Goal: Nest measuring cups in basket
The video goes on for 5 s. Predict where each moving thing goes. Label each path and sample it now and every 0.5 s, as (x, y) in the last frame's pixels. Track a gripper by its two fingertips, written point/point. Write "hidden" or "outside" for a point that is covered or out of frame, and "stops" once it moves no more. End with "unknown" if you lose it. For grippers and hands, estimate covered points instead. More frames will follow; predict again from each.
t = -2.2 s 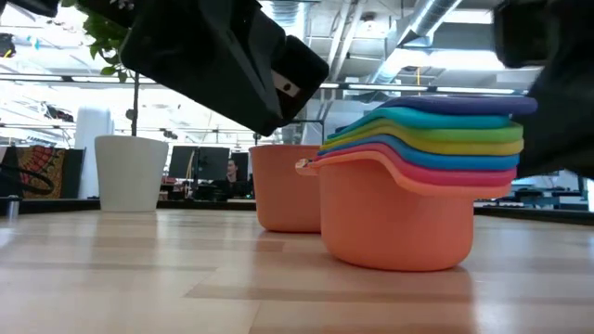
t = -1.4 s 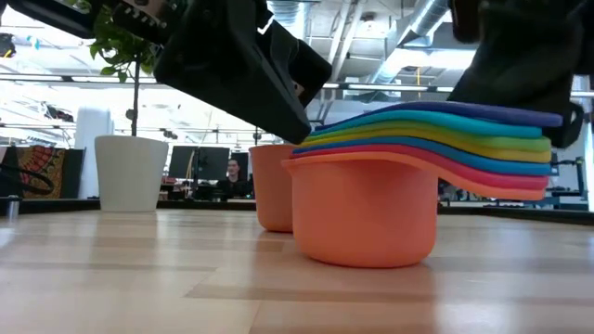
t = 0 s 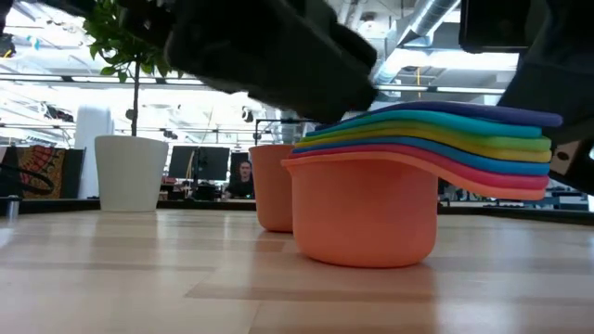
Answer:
orange measuring cup: (381, 207) (375, 208) (369, 208) (367, 209) (367, 209) (367, 210) (367, 210) (368, 211) (370, 211) (376, 206) (381, 212)
pink measuring cup: (397, 179) (387, 182) (377, 184) (373, 186) (373, 186) (375, 186) (374, 187) (373, 187) (375, 186) (390, 182) (382, 187)
blue measuring cup: (402, 165) (391, 168) (381, 171) (377, 173) (377, 173) (380, 173) (378, 173) (377, 173) (379, 173) (395, 169) (384, 175)
yellow measuring cup: (407, 152) (394, 155) (382, 158) (377, 160) (377, 160) (390, 161) (387, 161) (385, 161) (387, 160) (404, 157) (390, 163)
green measuring cup: (413, 140) (398, 144) (384, 147) (378, 148) (378, 148) (400, 149) (397, 150) (395, 151) (397, 151) (418, 148) (403, 154)
teal measuring cup: (418, 127) (403, 131) (388, 136) (382, 137) (382, 137) (407, 139) (405, 140) (403, 141) (407, 142) (432, 140) (423, 144)
purple measuring cup: (439, 115) (425, 119) (411, 124) (406, 125) (406, 125) (428, 130) (416, 130) (405, 131) (404, 131) (445, 133) (438, 137)
robot's left gripper: (364, 96)/(364, 96) (417, 102)/(417, 102) (380, 114)/(380, 114) (328, 120)/(328, 120) (321, 154)/(321, 154) (371, 140)/(371, 140) (332, 155)/(332, 155) (326, 145)/(326, 145) (332, 161)/(332, 161) (415, 128)/(415, 128) (335, 95)/(335, 95)
robot's right gripper: (483, 131)/(482, 135) (470, 129)/(469, 133) (540, 90)/(526, 145) (480, 96)/(490, 197) (426, 70)/(443, 176) (438, 63)/(451, 169) (445, 111)/(462, 202) (425, 113)/(439, 191) (531, 64)/(512, 143) (517, 176)/(517, 177) (498, 177)/(498, 178)

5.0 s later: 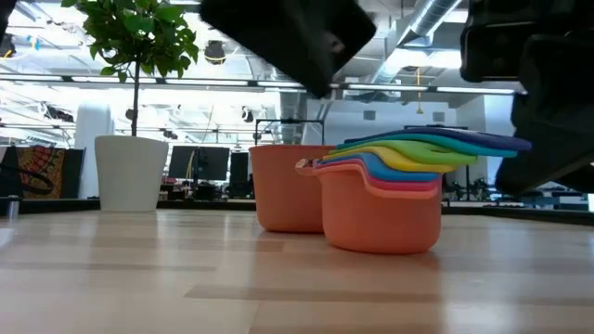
orange measuring cup: (381, 212) (381, 212) (391, 209) (402, 206) (402, 206) (402, 206) (403, 206) (405, 206) (404, 206) (401, 205) (399, 204)
pink measuring cup: (382, 187) (382, 187) (401, 185) (419, 182) (419, 182) (419, 182) (419, 182) (420, 182) (419, 181) (415, 180) (413, 180)
blue measuring cup: (384, 175) (384, 175) (404, 173) (424, 171) (424, 171) (424, 171) (425, 171) (426, 171) (425, 170) (421, 169) (419, 169)
yellow measuring cup: (390, 163) (390, 163) (410, 162) (430, 161) (430, 161) (430, 161) (430, 161) (432, 161) (430, 161) (427, 159) (424, 158)
green measuring cup: (403, 154) (403, 154) (420, 154) (436, 153) (436, 153) (436, 153) (437, 153) (438, 153) (436, 152) (432, 150) (429, 150)
teal measuring cup: (423, 144) (420, 145) (432, 144) (444, 144) (444, 144) (444, 144) (444, 144) (445, 144) (444, 143) (440, 141) (436, 141)
purple measuring cup: (438, 137) (432, 137) (449, 137) (466, 136) (466, 136) (466, 136) (464, 136) (460, 136) (455, 135) (450, 133) (443, 131)
robot's left gripper: (335, 95)/(335, 95) (339, 190)/(339, 190) (384, 173)/(384, 173) (404, 164)/(404, 164) (386, 174)/(386, 174) (410, 154)/(410, 154) (436, 135)/(436, 135) (417, 148)/(417, 148) (385, 147)/(385, 147) (380, 115)/(380, 115) (367, 101)/(367, 101)
robot's right gripper: (498, 177)/(498, 178) (469, 147)/(469, 150) (444, 142)/(444, 145) (492, 81)/(490, 104) (554, 113)/(550, 184) (514, 158)/(519, 213) (520, 144)/(518, 198) (534, 124)/(528, 183) (520, 97)/(511, 202) (451, 91)/(447, 202) (441, 121)/(443, 214)

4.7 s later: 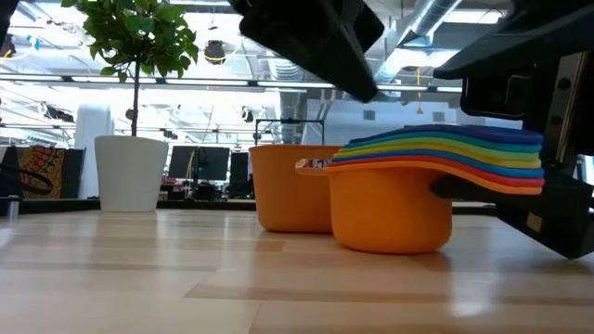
orange measuring cup: (400, 205) (398, 203) (395, 201) (398, 164) (406, 98) (392, 52) (353, 113) (342, 160) (340, 180) (339, 185) (337, 189)
pink measuring cup: (414, 180) (413, 180) (412, 181) (414, 143) (421, 75) (404, 31) (361, 100) (350, 149) (346, 169) (344, 173) (340, 177)
blue measuring cup: (420, 168) (419, 169) (418, 170) (420, 132) (426, 64) (408, 21) (364, 93) (354, 142) (349, 161) (346, 167) (342, 170)
yellow measuring cup: (425, 158) (424, 159) (422, 160) (424, 122) (432, 55) (412, 16) (367, 87) (357, 137) (351, 156) (347, 161) (342, 165)
green measuring cup: (431, 149) (428, 150) (425, 151) (428, 114) (437, 47) hidden (370, 83) (359, 134) (353, 151) (348, 157) (343, 161)
teal measuring cup: (438, 140) (434, 141) (430, 142) (433, 105) (443, 40) hidden (372, 78) (360, 130) (354, 147) (350, 152) (345, 156)
purple measuring cup: (447, 133) (440, 130) (433, 128) (437, 94) (449, 32) hidden (375, 74) (360, 126) (355, 142) (351, 147) (346, 151)
robot's left gripper: (371, 101)/(371, 101) (366, 101)/(366, 101) (366, 101)/(366, 101) (346, 105)/(346, 105) (312, 25)/(312, 25) (306, 82)/(306, 82) (300, 100)/(300, 100) (301, 111)/(301, 111) (304, 114)/(304, 114) stops
robot's right gripper: (446, 93)/(443, 204) (438, 142)/(443, 220) (441, 164)/(443, 202) (438, 111)/(435, 149) (459, 28)/(450, 64) outside/(430, 7) (387, 69)/(383, 89) (369, 110)/(366, 129) (363, 133)/(362, 150) (356, 137)/(355, 154) (346, 143)/(346, 159)

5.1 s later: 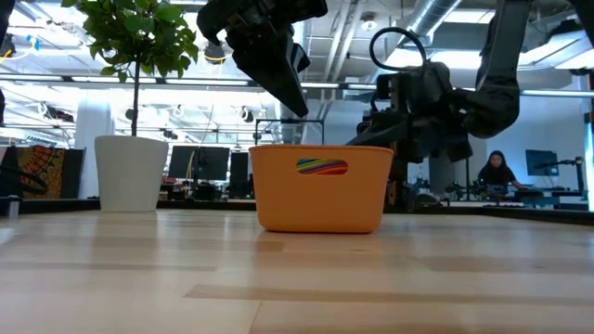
robot's left gripper: (305, 115)/(305, 115) (304, 115)/(304, 115) (304, 115)/(304, 115) (302, 116)/(302, 116) (299, 117)/(299, 117) (299, 117)/(299, 117) (300, 120)/(300, 120) (301, 122)/(301, 122) (296, 126)/(296, 126) stops
robot's right gripper: (346, 143)/(346, 159) (342, 141)/(343, 167) (348, 142)/(349, 169) (347, 141)/(349, 172) (348, 139)/(351, 176) (354, 129)/(354, 171) (354, 142)/(355, 183) (345, 132)/(346, 176) (347, 133)/(349, 177) (358, 131)/(362, 170) (366, 137)/(371, 176)

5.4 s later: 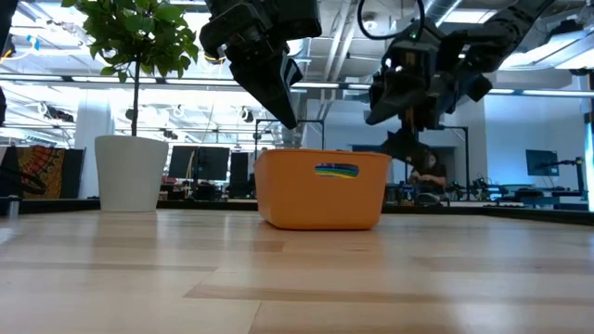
orange measuring cup: (330, 197) (330, 197) (329, 198) (328, 199) (328, 199) (328, 199) (328, 199) (343, 199) stops
purple measuring cup: (342, 162) (342, 163) (342, 166) (342, 167) (342, 167) (342, 167) (342, 167) (353, 167) stops
orange plastic basket: (322, 188) (322, 188) (322, 188) (322, 188) (322, 188) (322, 188) (322, 188) (339, 189) stops
robot's left gripper: (293, 127)/(293, 127) (292, 128)/(292, 128) (295, 127)/(295, 127) (293, 128)/(293, 128) (291, 130)/(291, 130) (247, 126)/(247, 126) (243, 176)/(243, 176) (272, 170)/(272, 170) (265, 123)/(265, 123) (225, 94)/(225, 94) (199, 76)/(199, 76)
robot's right gripper: (366, 122)/(370, 159) (364, 148)/(373, 172) (360, 149)/(367, 175) (360, 147)/(367, 170) (355, 136)/(361, 160) (402, 104)/(406, 120) (419, 60)/(418, 65) (414, 60)/(413, 62) (418, 8)/(417, 10) (460, 16)/(460, 17) (463, 46)/(463, 46)

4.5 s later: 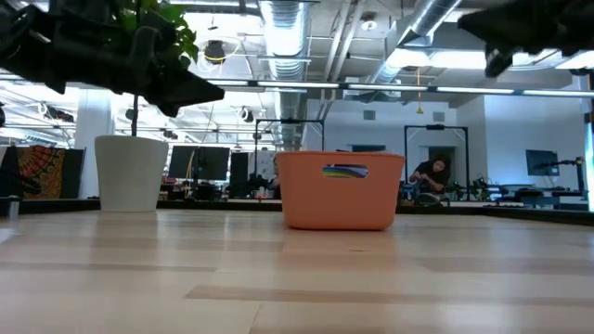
robot's left gripper: (225, 94)/(225, 94) (199, 76)/(199, 76) (170, 81)/(170, 81) (166, 96)/(166, 96) (163, 106)/(163, 106) (163, 98)/(163, 98) (160, 111)/(160, 111) stops
robot's right gripper: (460, 16)/(460, 17) (463, 46)/(463, 46) (478, 58)/(477, 59) (482, 60)/(481, 61) (482, 69)/(482, 69) (468, 74)/(468, 75) (468, 86)/(468, 87) (475, 82)/(471, 86) stops

